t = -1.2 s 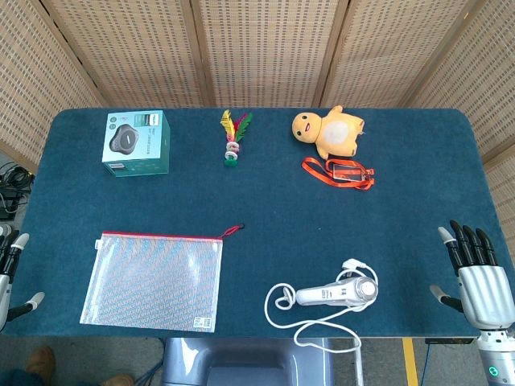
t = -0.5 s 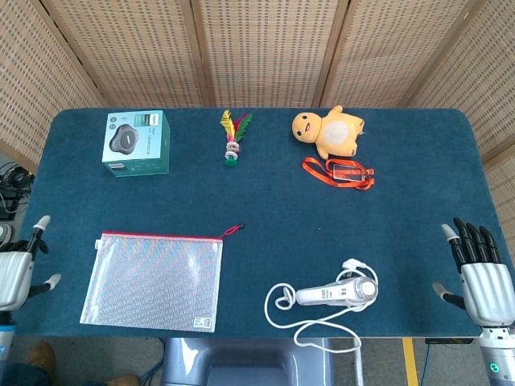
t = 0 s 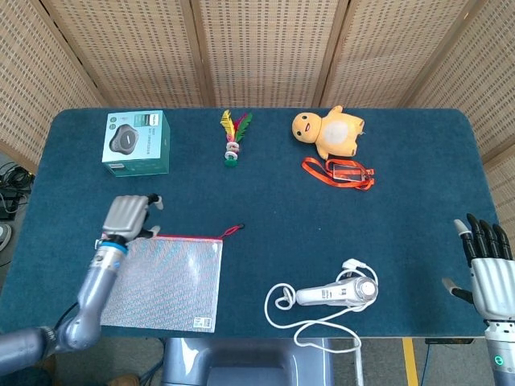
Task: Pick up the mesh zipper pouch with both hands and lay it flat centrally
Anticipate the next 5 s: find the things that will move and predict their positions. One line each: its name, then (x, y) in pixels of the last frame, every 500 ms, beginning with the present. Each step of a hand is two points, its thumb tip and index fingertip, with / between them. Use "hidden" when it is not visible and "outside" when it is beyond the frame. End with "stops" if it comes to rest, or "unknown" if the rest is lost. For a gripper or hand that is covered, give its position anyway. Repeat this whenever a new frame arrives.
mesh pouch with red zipper: (154, 281) (154, 281) (154, 281) (154, 281) (154, 281) (154, 281) (156, 280) (165, 275) (182, 266) (197, 259) (206, 258)
left robot hand: (158, 229)/(161, 207) (216, 229)/(219, 216) (231, 230)/(234, 220) (234, 233)/(238, 224) (236, 234)/(239, 226) (237, 235)/(239, 229) (237, 232)/(238, 228) (236, 223)/(238, 218) (236, 212)/(238, 207) (244, 206)/(246, 202) (260, 207)/(262, 203)
right robot hand: (445, 281)/(456, 221) (454, 278)/(469, 219) (456, 278)/(473, 220) (456, 279)/(473, 220) (455, 279)/(472, 220) (454, 279)/(470, 220) (453, 279)/(469, 220) (440, 272)/(451, 215) (410, 254)/(409, 201) (338, 236)/(332, 201) (293, 234)/(291, 205)

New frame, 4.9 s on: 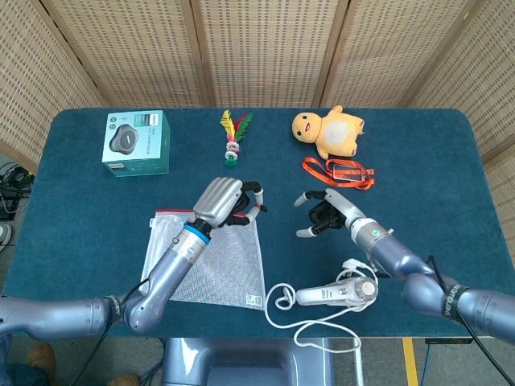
mesh pouch with red zipper: (204, 258) (214, 255) (220, 252) (221, 252) (222, 251) (224, 249) (238, 240) (241, 230) (248, 213) (252, 202) (250, 196)
left robot hand: (257, 208)/(260, 203) (267, 205)/(270, 200) (271, 204)/(274, 199) (272, 205)/(274, 200) (271, 206)/(274, 201) (262, 202)/(265, 197) (237, 194)/(239, 189) (214, 189)/(216, 184) (177, 175)/(179, 170) (154, 168)/(157, 163) (148, 170)/(144, 143)
right robot hand: (298, 233)/(295, 204) (277, 234)/(277, 207) (266, 228)/(273, 202) (263, 225)/(272, 202) (268, 220)/(271, 204) (269, 212)/(269, 202) (278, 202)/(276, 191) (285, 191)/(283, 180) (304, 182)/(303, 171) (314, 179)/(313, 168) (318, 186)/(325, 157)

